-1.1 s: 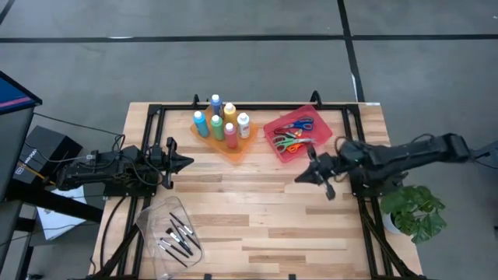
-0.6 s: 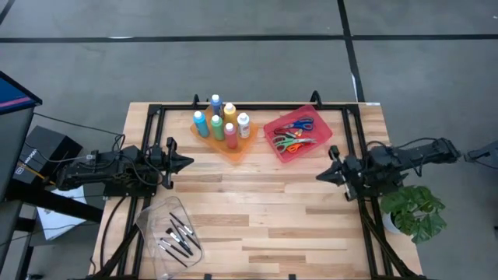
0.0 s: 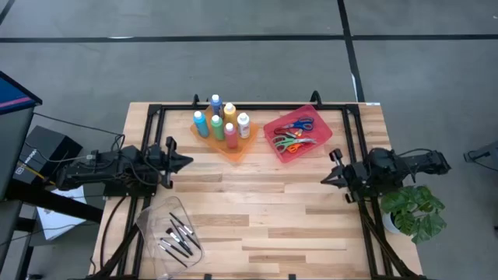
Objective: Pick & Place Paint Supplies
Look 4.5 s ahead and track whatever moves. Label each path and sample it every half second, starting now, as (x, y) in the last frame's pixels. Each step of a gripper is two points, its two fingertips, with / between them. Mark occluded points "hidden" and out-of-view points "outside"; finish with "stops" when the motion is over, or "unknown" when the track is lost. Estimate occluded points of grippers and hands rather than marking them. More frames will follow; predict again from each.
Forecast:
robot's right gripper: (322, 181)/(322, 181) (314, 172)/(314, 172) (312, 166)/(312, 166) stops

